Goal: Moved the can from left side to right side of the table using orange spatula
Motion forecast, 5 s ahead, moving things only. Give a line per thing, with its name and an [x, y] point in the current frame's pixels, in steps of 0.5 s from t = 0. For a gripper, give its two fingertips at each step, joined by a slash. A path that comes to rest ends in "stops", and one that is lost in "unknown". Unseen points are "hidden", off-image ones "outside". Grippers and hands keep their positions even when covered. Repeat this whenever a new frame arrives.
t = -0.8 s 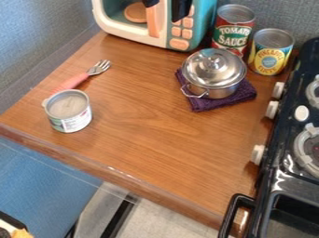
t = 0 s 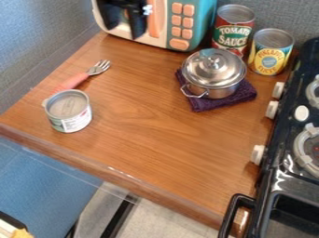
fork with orange-pink handle: [80, 78] [80, 78] [80, 78] [78, 78] [70, 79] [68, 78] [39, 87] [11, 96] [14, 122] [43, 145] [41, 128]
short silver tin can: [68, 111] [68, 111] [68, 111] [68, 111] [68, 111] [68, 111] [68, 111] [68, 111] [76, 113] [96, 111] [99, 107]
black robot gripper: [111, 28]/[137, 39] [85, 48]/[110, 58] [59, 67]/[83, 77] [51, 82]/[73, 91] [56, 82]/[69, 89] [54, 83]/[65, 89] [30, 93]/[36, 99] [5, 103]/[7, 110] [0, 129]/[6, 137] [27, 152]/[38, 161] [26, 136]/[37, 144]

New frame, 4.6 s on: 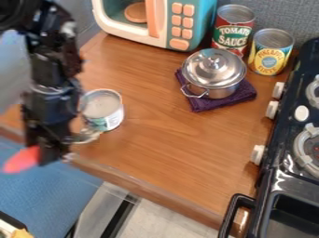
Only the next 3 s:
fork with orange-pink handle: [51, 149] [39, 123] [26, 96] [27, 91] [46, 109] [76, 124] [105, 138]
short silver tin can: [102, 110] [98, 106] [95, 102] [94, 101] [100, 104] [126, 120] [158, 143]
black robot gripper: [36, 156]/[48, 164] [23, 131]/[35, 139] [10, 105]/[22, 113] [12, 100]/[25, 108] [32, 116]/[44, 124] [61, 131]/[72, 139] [89, 147]/[100, 156]

